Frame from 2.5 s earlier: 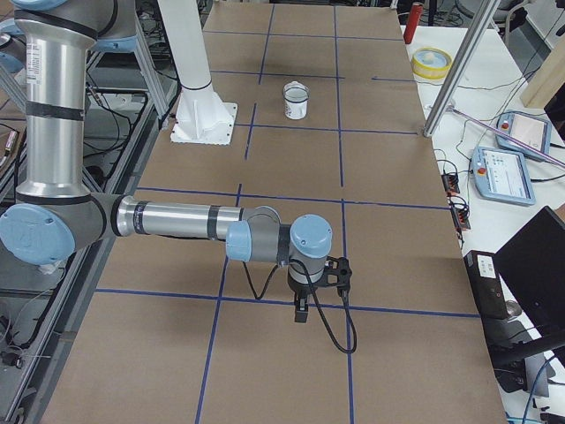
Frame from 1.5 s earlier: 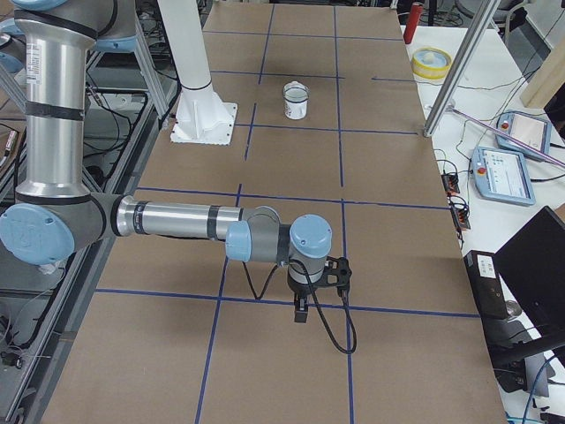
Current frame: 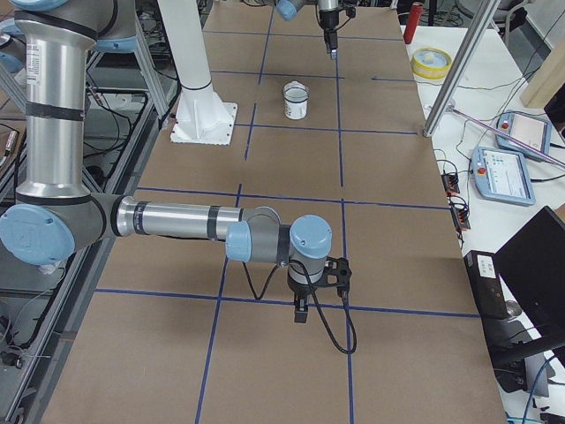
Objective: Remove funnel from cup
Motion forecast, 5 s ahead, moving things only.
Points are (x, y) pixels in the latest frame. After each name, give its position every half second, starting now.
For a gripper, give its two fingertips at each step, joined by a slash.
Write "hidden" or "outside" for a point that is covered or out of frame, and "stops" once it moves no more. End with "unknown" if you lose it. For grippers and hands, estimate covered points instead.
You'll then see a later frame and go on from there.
clear funnel: (296, 95) (296, 95) (296, 95) (296, 95) (296, 95) (296, 95) (294, 90) (304, 75) (325, 61) (342, 65) (359, 75)
robot's left gripper: (328, 57)/(332, 62) (309, 78)/(314, 89) (300, 89)/(304, 101) (298, 97)/(300, 106) (297, 101)/(298, 106) (297, 101)/(298, 105) (297, 100)/(297, 100) (300, 76)/(300, 77) (329, 58)/(330, 58) (360, 64)/(360, 63) (377, 73)/(378, 72)

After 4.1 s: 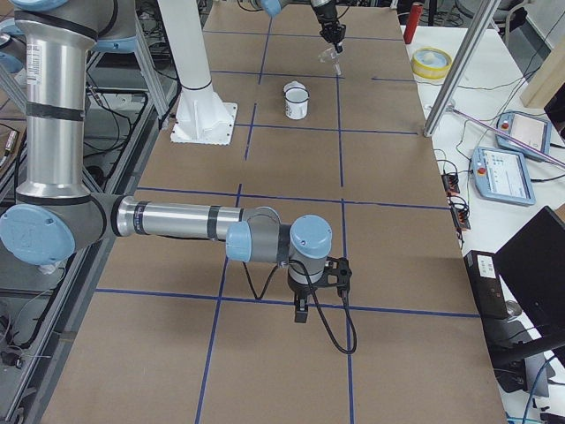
clear funnel: (330, 57) (347, 68) (364, 78) (371, 83) stops
robot's left gripper: (338, 56)/(339, 56) (367, 67)/(367, 66) (378, 74)/(378, 74) (376, 77)/(377, 77) (372, 81)/(373, 80) (368, 79)/(376, 74) (347, 69)/(358, 69) (332, 57)/(336, 62) (309, 70)/(309, 79) (292, 79)/(292, 89) (290, 81)/(290, 91)

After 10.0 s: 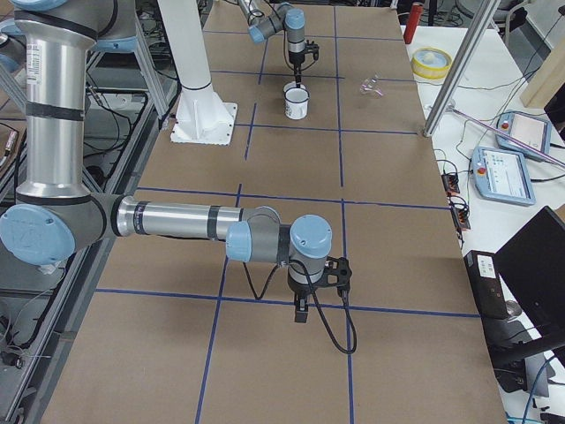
white lid with knob: (294, 88) (294, 88) (294, 88) (293, 83) (292, 77) (293, 79) (295, 86) (297, 90) stops
robot's left gripper: (296, 84)/(296, 91) (296, 84)/(296, 90) (295, 85)/(295, 90) (295, 86)/(295, 90) (293, 75)/(293, 79) (292, 71)/(292, 74) (296, 82)/(297, 86) (297, 86)/(299, 91) stops

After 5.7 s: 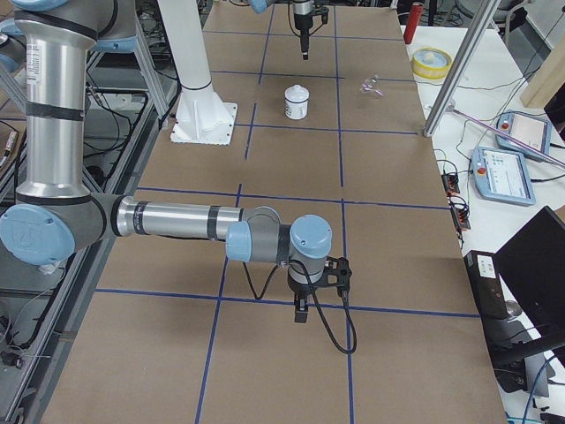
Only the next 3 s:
robot's left gripper: (304, 54)/(303, 64) (319, 18)/(318, 27) outside/(319, 4) outside outside stops

